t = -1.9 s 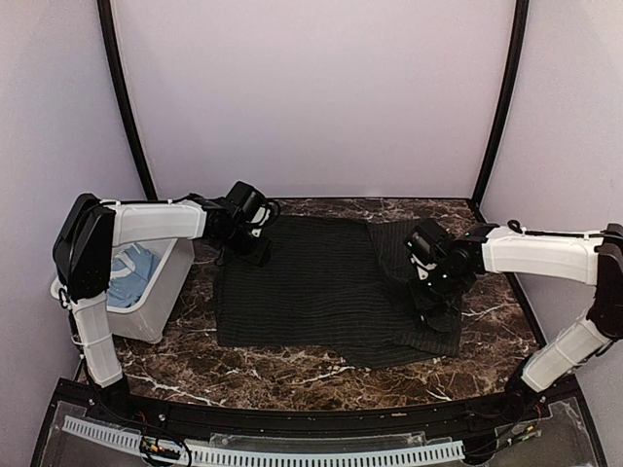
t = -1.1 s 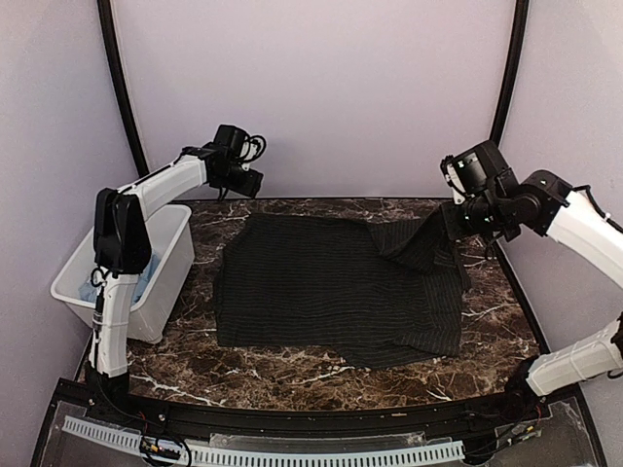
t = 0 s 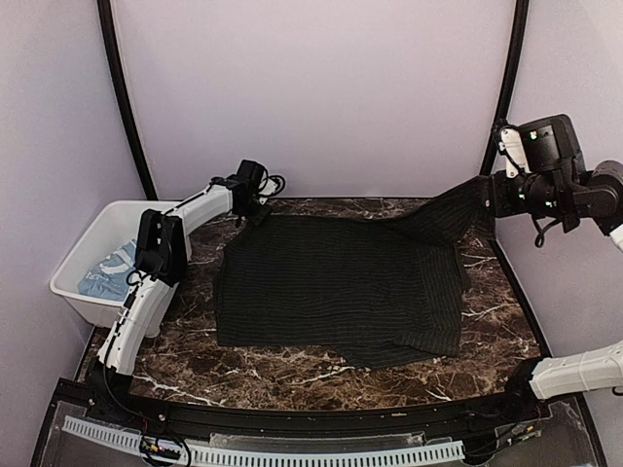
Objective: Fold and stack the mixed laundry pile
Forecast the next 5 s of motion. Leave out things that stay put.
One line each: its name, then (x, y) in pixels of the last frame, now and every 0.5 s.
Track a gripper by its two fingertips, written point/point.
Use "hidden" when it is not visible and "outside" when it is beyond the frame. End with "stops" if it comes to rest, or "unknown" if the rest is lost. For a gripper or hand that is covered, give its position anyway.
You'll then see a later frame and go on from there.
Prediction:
dark pinstriped shirt: (345, 282) (345, 284) (344, 287) (343, 291) (343, 295) (343, 313) stops
left gripper: (254, 225)/(266, 217) (250, 227)/(255, 223) (255, 242)/(261, 237) (265, 264)/(273, 257) (274, 286)/(286, 277) (272, 301)/(283, 292) (257, 246)/(267, 237) (252, 233)/(261, 226) (250, 238)/(260, 233) (246, 239)/(257, 234) (244, 240)/(254, 235)
right gripper: (478, 183)/(479, 188) (477, 200)/(478, 205) (454, 232)/(458, 236) (423, 271)/(429, 275) (392, 311)/(401, 314) (396, 331)/(404, 333) (405, 302)/(410, 305) (411, 287)/(416, 290) (416, 280)/(421, 282) (417, 273)/(422, 276) (416, 271)/(421, 274)

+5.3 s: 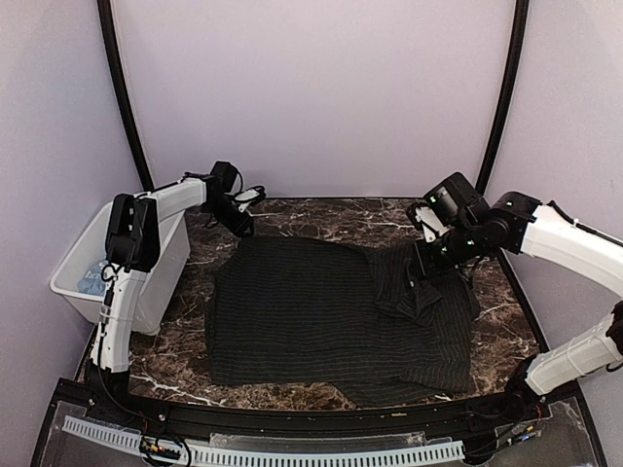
left gripper: (242, 239)/(252, 234) (242, 241)/(251, 237) (242, 242)/(249, 239) (243, 243)/(247, 241) (238, 228)/(242, 225) (236, 237)/(240, 234) (232, 260)/(237, 257) (228, 277)/(233, 274) (228, 295)/(237, 291) (237, 272)/(268, 255) (238, 279)/(268, 259)
right gripper: (416, 271)/(421, 274) (415, 270)/(420, 273) (415, 268)/(420, 271) (419, 257)/(424, 260) (429, 213)/(431, 217) (462, 199)/(463, 203) (505, 203)/(505, 207) (505, 214)/(505, 218) (479, 245)/(480, 249) (405, 272)/(408, 276) (337, 274)/(341, 278)

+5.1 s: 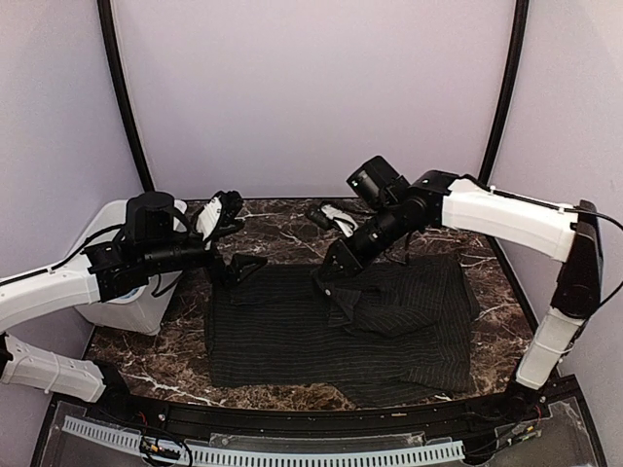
left gripper: (238, 281)/(268, 261) (262, 299)/(292, 279) (322, 339)/(347, 326) (331, 339)/(352, 320) (315, 345)/(334, 331) (315, 344)/(329, 334) (315, 341)/(320, 337) (329, 310)/(334, 307) (337, 336)/(341, 333) (326, 326)/(331, 323) (301, 295)/(306, 292)
right gripper: (318, 274)/(322, 278) (352, 245)/(371, 250) (394, 266)/(411, 270) (396, 247)/(413, 251) (402, 263)/(417, 267) (404, 262)/(420, 266) (404, 260)/(420, 264) (406, 257)/(421, 261) (404, 253)/(420, 257) (408, 266)/(424, 269) (410, 272)/(426, 276)

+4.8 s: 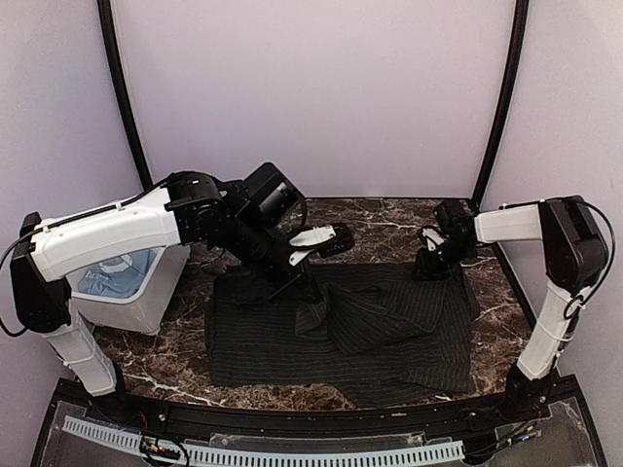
left gripper: (315, 302)/(320, 299) (284, 286)/(289, 283) (253, 271)/(257, 268) (266, 276)/(272, 272) (311, 296)/(321, 290) (354, 314)/(367, 307) (372, 316)/(384, 308) (371, 315)/(382, 307) (368, 310)/(379, 301) (357, 298)/(369, 288) (322, 285)/(339, 275)
right gripper: (412, 277)/(427, 280) (409, 266)/(425, 270) (406, 256)/(423, 260) (405, 258)/(422, 262) (406, 270)/(422, 274) (406, 280)/(422, 283) (405, 275)/(422, 277) (405, 272)/(422, 274) (405, 271)/(422, 273) (407, 264)/(423, 266) (410, 248)/(426, 251)

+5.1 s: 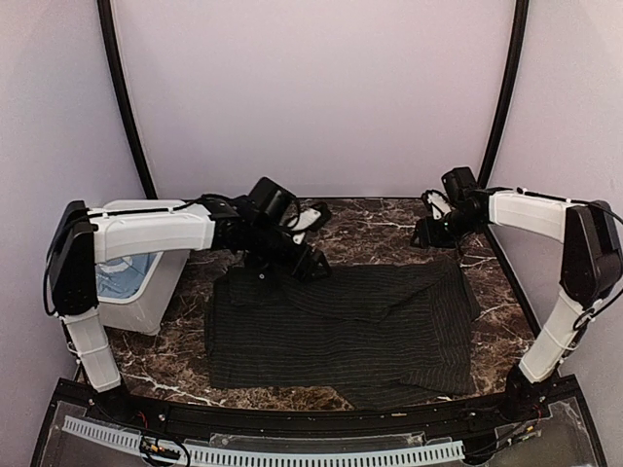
dark pinstriped shirt: (343, 329) (342, 328) (342, 327) (342, 326) (342, 328) (343, 329) (343, 330) (342, 328) (330, 304) (327, 290) (327, 288)
left gripper: (312, 281)/(330, 271) (272, 270)/(279, 263) (257, 263)/(259, 258) (265, 260)/(268, 255) (254, 268)/(259, 263) (241, 277)/(248, 272) (219, 266)/(237, 263) (250, 295)/(266, 291) (238, 269)/(255, 265) (238, 241)/(251, 234) (229, 283)/(242, 275)
right gripper: (411, 243)/(426, 247) (411, 251)/(427, 255) (412, 256)/(427, 259) (412, 257)/(427, 261) (413, 257)/(428, 261) (413, 257)/(429, 261) (406, 261)/(423, 264) (396, 279)/(412, 282) (383, 262)/(398, 265) (398, 229)/(414, 234) (400, 294)/(417, 297)

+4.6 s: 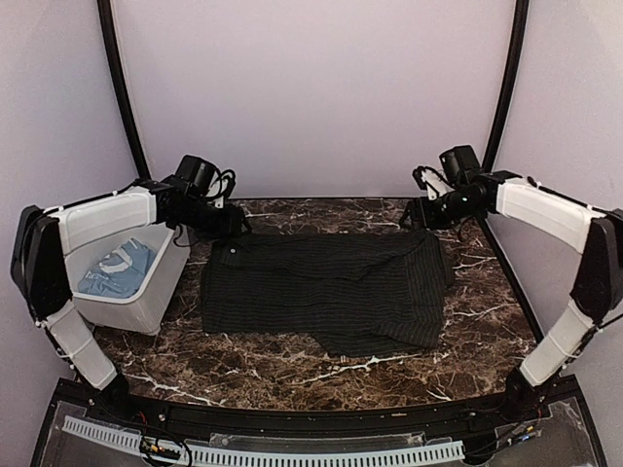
left gripper: (238, 237)/(250, 230) (228, 290)/(240, 283) (228, 307)/(242, 301) (222, 310)/(237, 305) (214, 317)/(230, 311) (205, 331)/(219, 325) (204, 335)/(215, 330) (204, 333)/(212, 329) (206, 330)/(211, 326) (205, 319)/(210, 315) (202, 291)/(207, 287)
right gripper: (400, 225)/(416, 230) (400, 305)/(418, 308) (420, 338)/(437, 342) (424, 338)/(437, 341) (424, 336)/(434, 339) (427, 333)/(433, 336) (429, 330)/(435, 333) (430, 329)/(436, 332) (432, 328)/(437, 330) (436, 318)/(442, 321) (437, 290)/(443, 292)

